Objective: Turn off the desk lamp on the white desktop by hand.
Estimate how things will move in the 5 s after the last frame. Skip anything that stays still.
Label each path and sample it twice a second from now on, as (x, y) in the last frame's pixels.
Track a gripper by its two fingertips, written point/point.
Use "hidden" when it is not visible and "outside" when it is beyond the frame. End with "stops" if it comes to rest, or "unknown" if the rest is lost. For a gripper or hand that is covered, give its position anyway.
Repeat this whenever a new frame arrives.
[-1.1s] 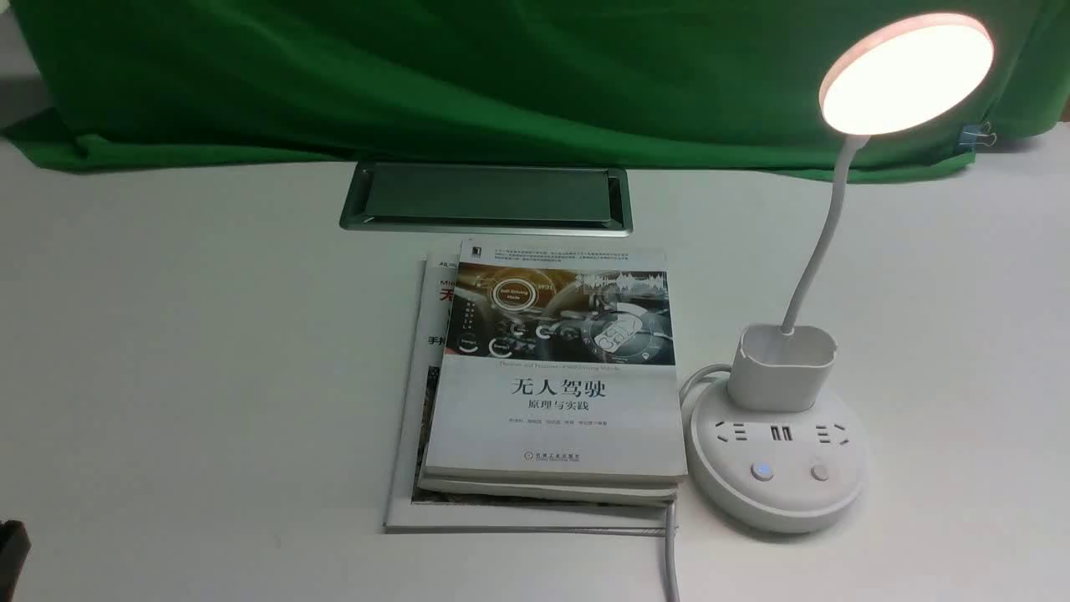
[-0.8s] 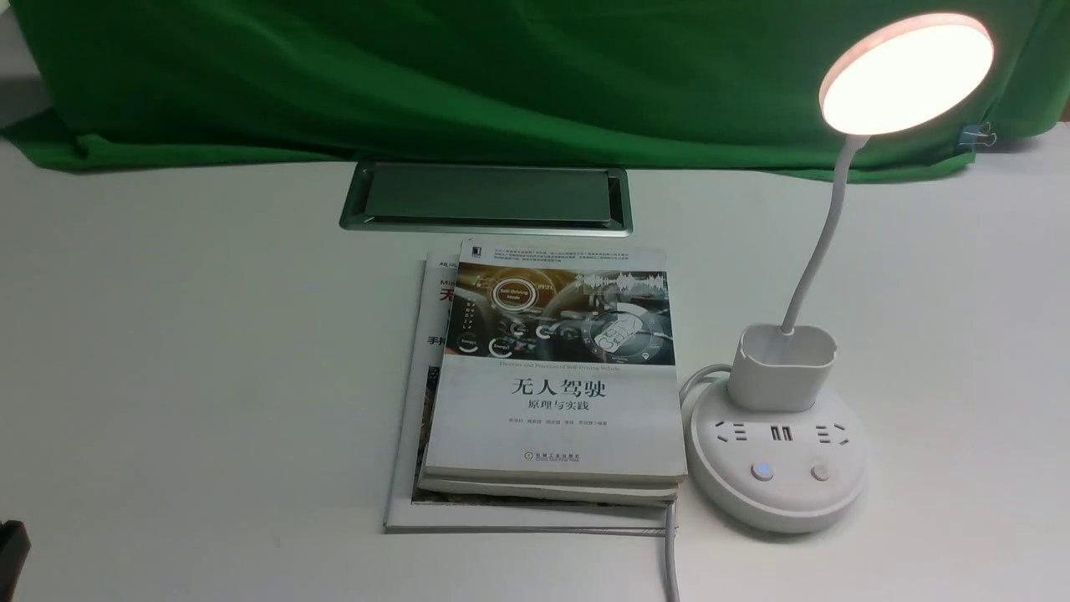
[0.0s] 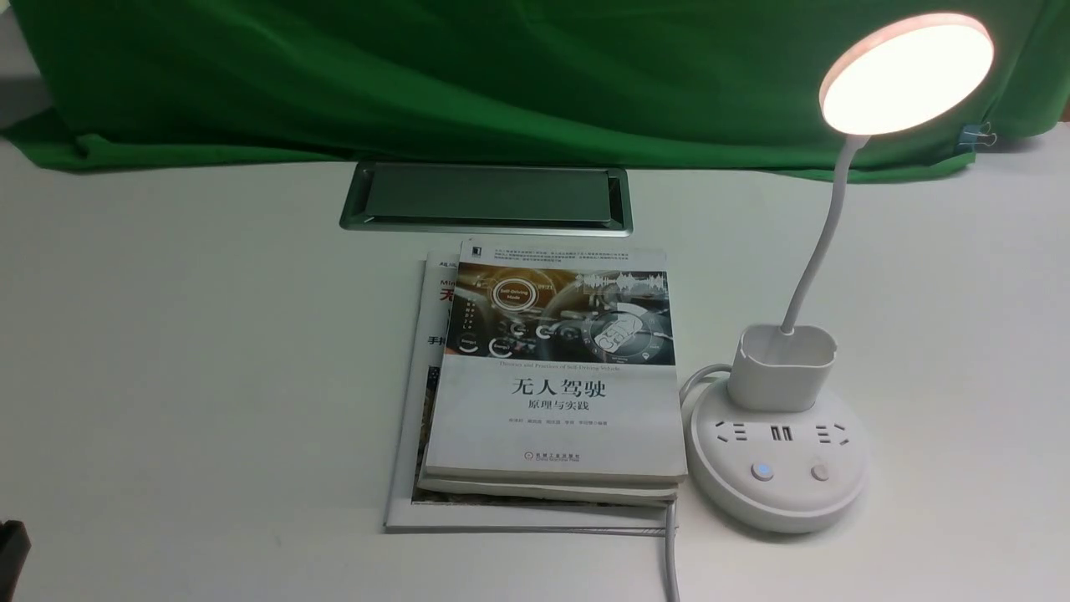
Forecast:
robot's right gripper: outside outside outside (991, 488)/(998, 487) (851, 464)/(855, 463) (826, 440)/(830, 439) (810, 456)/(814, 455) (852, 429)/(856, 428) (972, 519)/(977, 517) outside outside

